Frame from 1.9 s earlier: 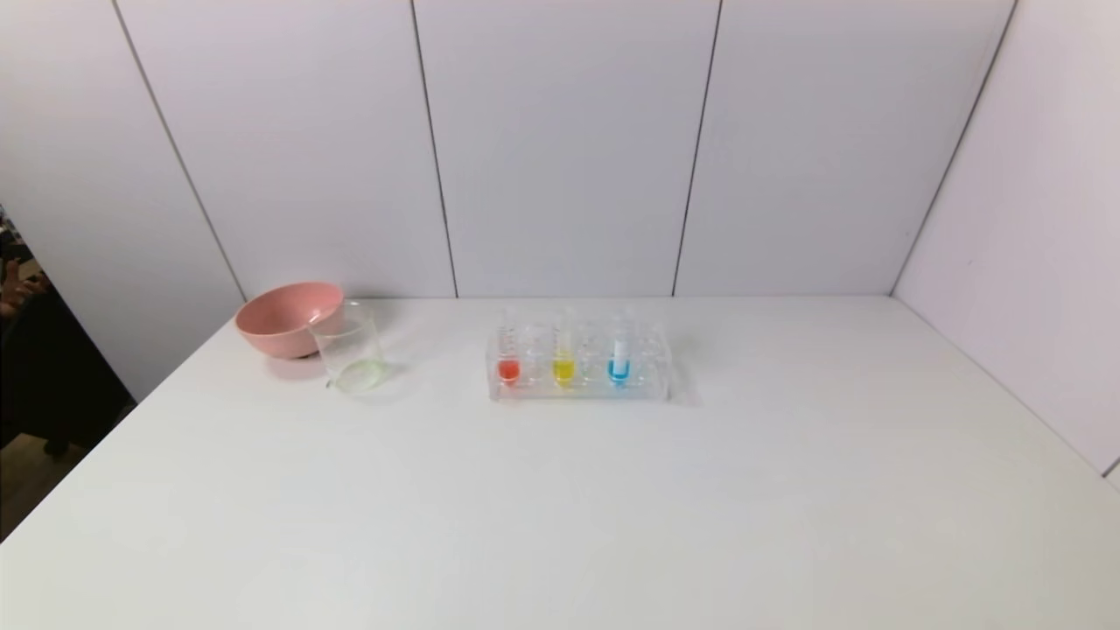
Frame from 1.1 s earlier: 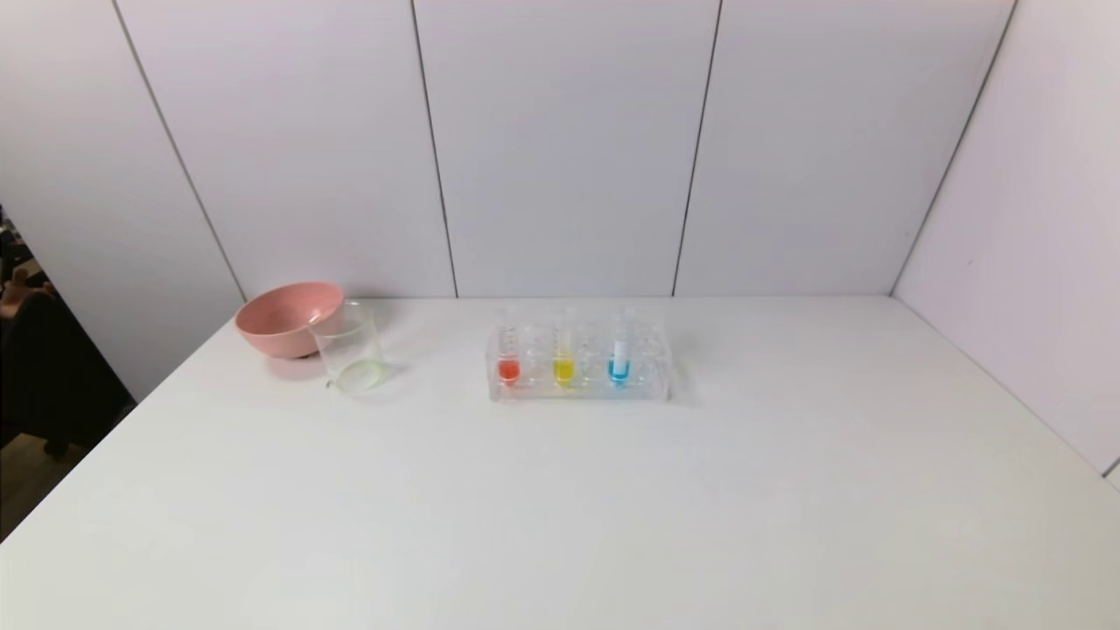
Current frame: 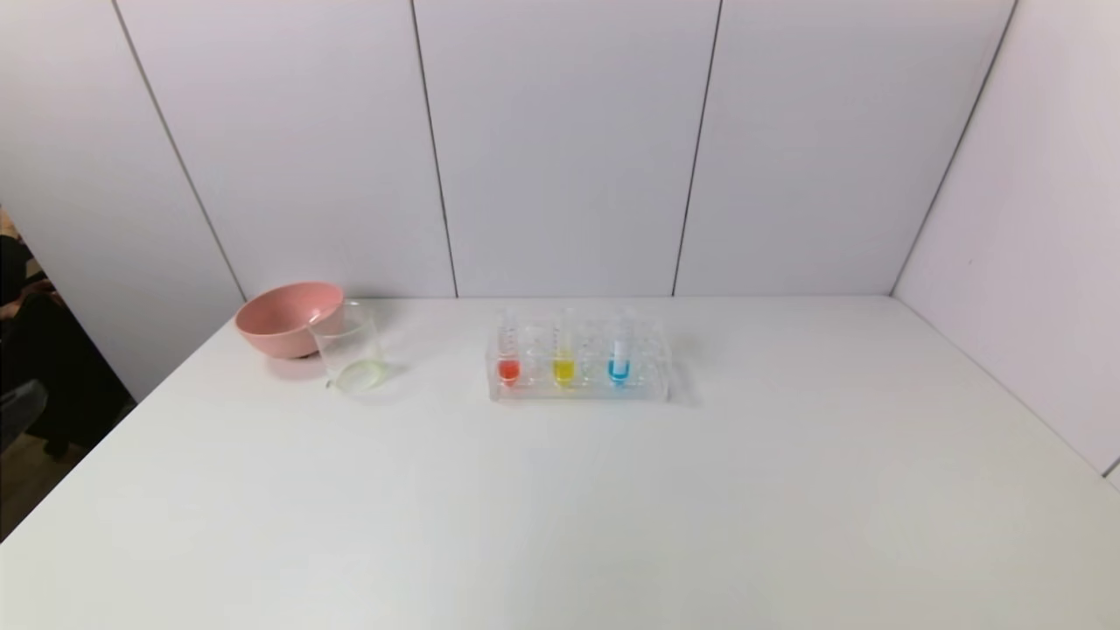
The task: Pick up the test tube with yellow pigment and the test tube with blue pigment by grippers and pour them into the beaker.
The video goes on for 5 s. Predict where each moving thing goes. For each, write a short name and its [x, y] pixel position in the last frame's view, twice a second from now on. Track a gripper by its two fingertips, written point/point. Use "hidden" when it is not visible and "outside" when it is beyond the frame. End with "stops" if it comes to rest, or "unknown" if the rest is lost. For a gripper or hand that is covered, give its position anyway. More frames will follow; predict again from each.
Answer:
robot's left gripper: outside/[40, 397] [119, 247]/[230, 256] [296, 247]/[387, 256] [379, 263]/[471, 272] [453, 290]/[546, 298] [501, 316]/[589, 324] [520, 326]/[602, 333] [522, 334]/[597, 340] [521, 332]/[592, 335] [515, 324]/[583, 326] [514, 323]/[579, 323]

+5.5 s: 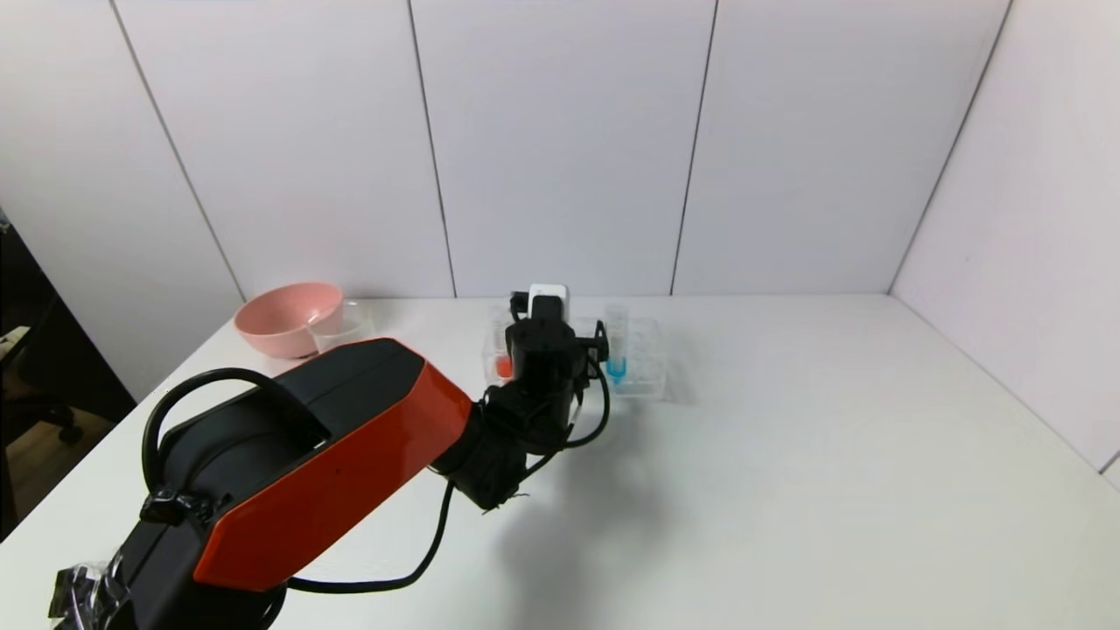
test tube with yellow pigment: hidden hidden hidden hidden hidden hidden hidden hidden [448, 199] [348, 207] [263, 217]
robot's left gripper: [516, 321]/[579, 321] [517, 323]/[577, 323] [535, 328]/[560, 328] [541, 331]/[559, 332] [542, 325]/[561, 326] [548, 287]/[568, 288] [557, 242]/[579, 242] [542, 197]/[566, 198] [449, 172]/[474, 173] [343, 181]/[369, 182] [262, 194]/[288, 193]

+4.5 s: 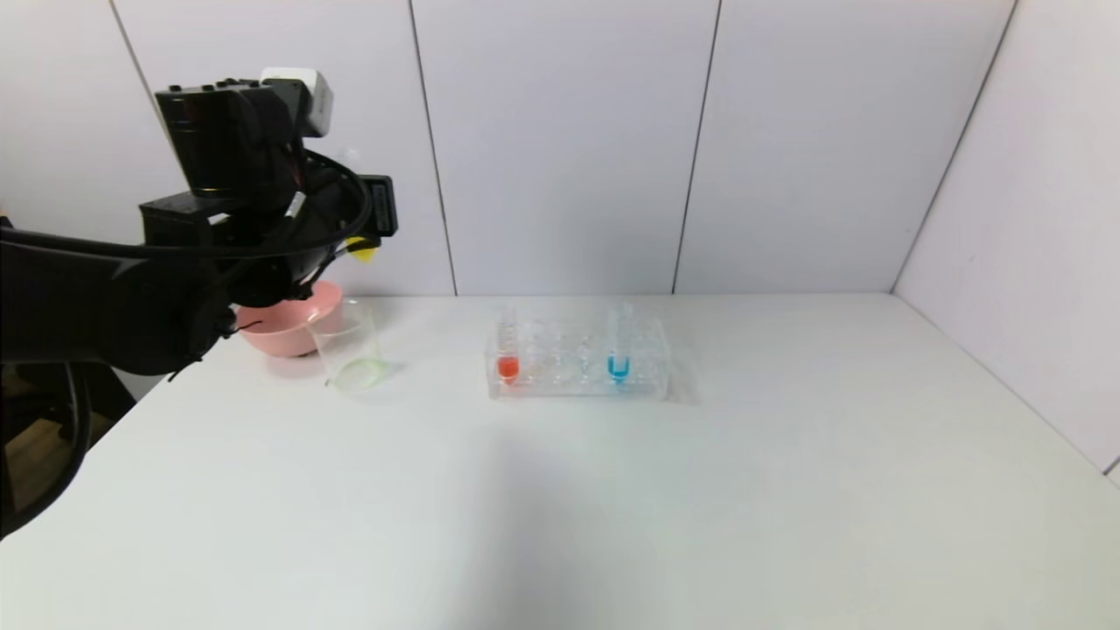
test tube with yellow pigment: [353, 207] [266, 215] [217, 241] [203, 262] [198, 266] [230, 255] [236, 254] [240, 255] [243, 257] [244, 263] [239, 266]
robot's left gripper: [349, 181]/[375, 182] [265, 193]/[292, 191] [218, 218]/[243, 217] [195, 249]/[220, 247] [200, 244]/[225, 245] [238, 234]/[259, 237] [251, 231]/[271, 238] [258, 225]/[274, 237] [274, 240]/[285, 257] [279, 255]/[290, 272] [276, 261]/[284, 279]

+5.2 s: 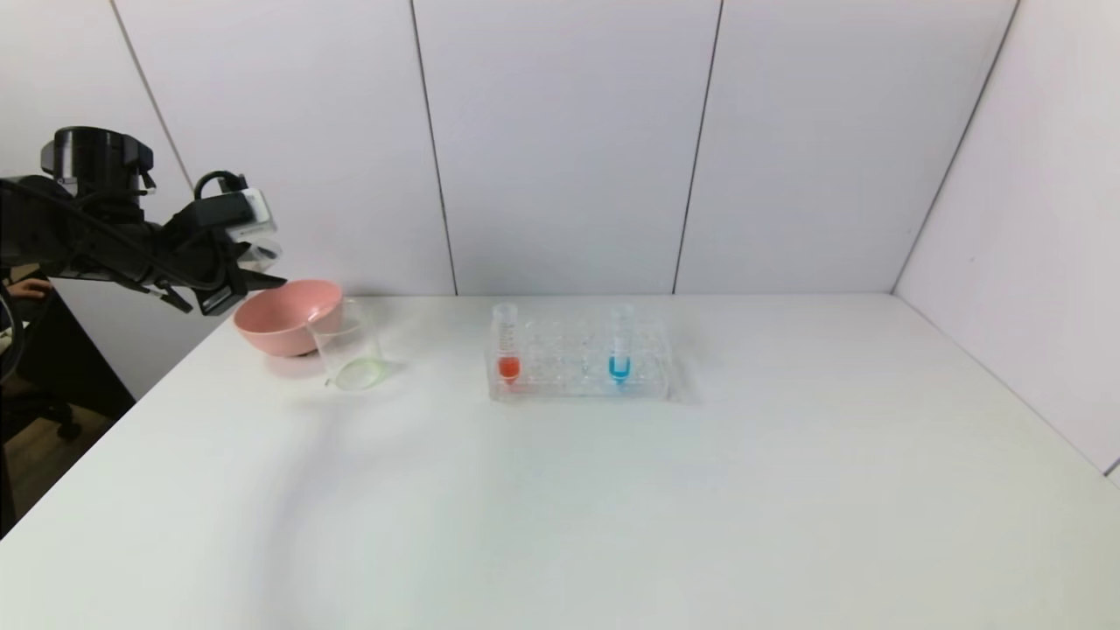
test tube with yellow pigment: [235, 264] [233, 272] [236, 274] [256, 280] [266, 283] [269, 284] [270, 285] [272, 285] [277, 287] stops
robot's left gripper: [273, 261]/[281, 278] [275, 270]/[280, 288] [274, 279]/[275, 298] [295, 285]/[295, 304] [301, 289]/[301, 307] [301, 289]/[301, 307] [298, 293]/[297, 312] stops

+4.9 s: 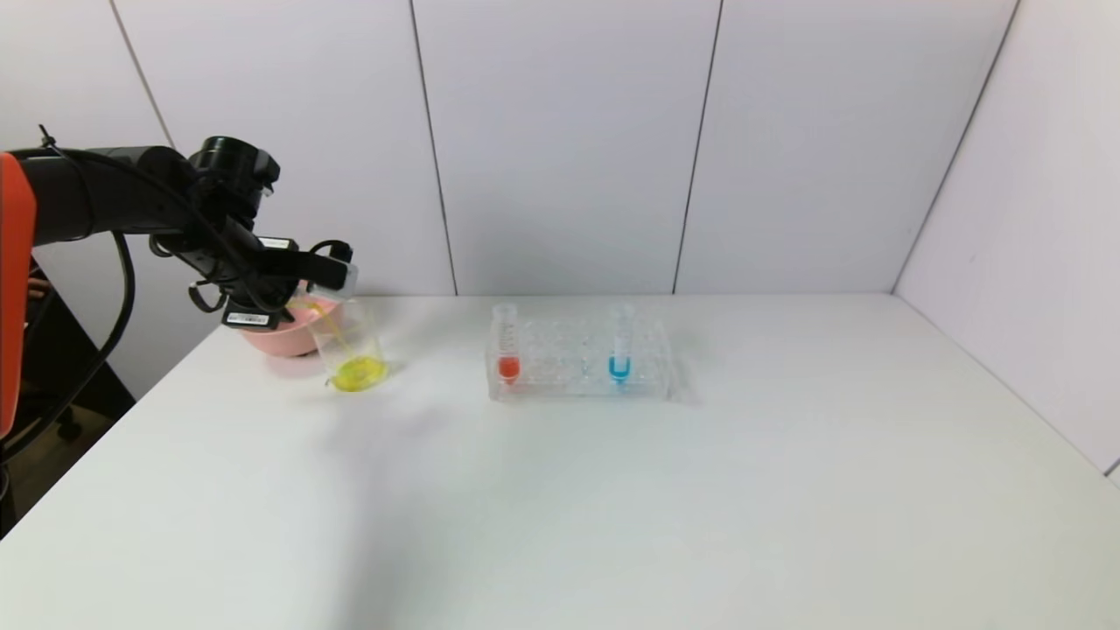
test tube with yellow pigment: [283, 289] [282, 287] [282, 282] [282, 277] [285, 279] [284, 281] [282, 266] [277, 250] [263, 251] [266, 268] [285, 292]
robot's left gripper: [297, 296]/[292, 315] [295, 294]/[291, 313] [293, 292]/[289, 311] [295, 287]/[293, 307] [294, 285]/[290, 305] [293, 288]/[286, 307] [300, 280]/[298, 300] [299, 248]/[310, 261] [261, 232]/[276, 236] [280, 246]/[295, 249] [289, 262]/[313, 266]

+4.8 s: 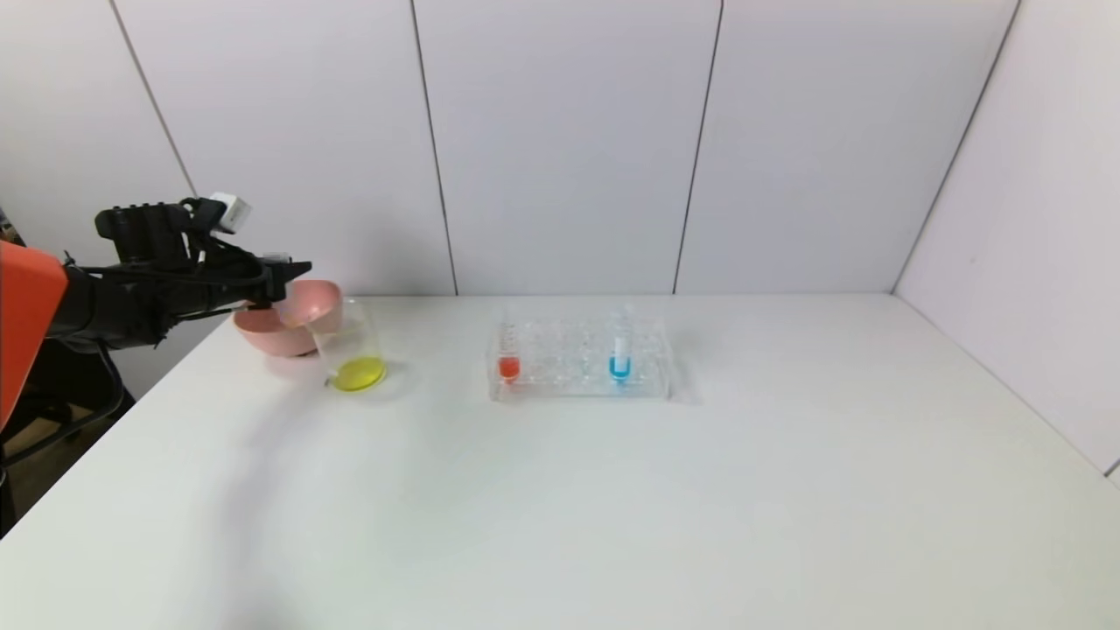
test tube with yellow pigment: [280, 289] [293, 297] [302, 300] [306, 301] hidden hidden [306, 301] stops
robot's left gripper: [292, 261]/[307, 264] [279, 259]/[321, 267] [263, 208]/[316, 218] [244, 128]/[320, 124] [333, 114]/[450, 112] [490, 206]/[604, 213] [543, 263]/[644, 271] [571, 314]/[655, 315] [575, 329]/[651, 329] [571, 330]/[643, 329] [570, 326]/[639, 324]

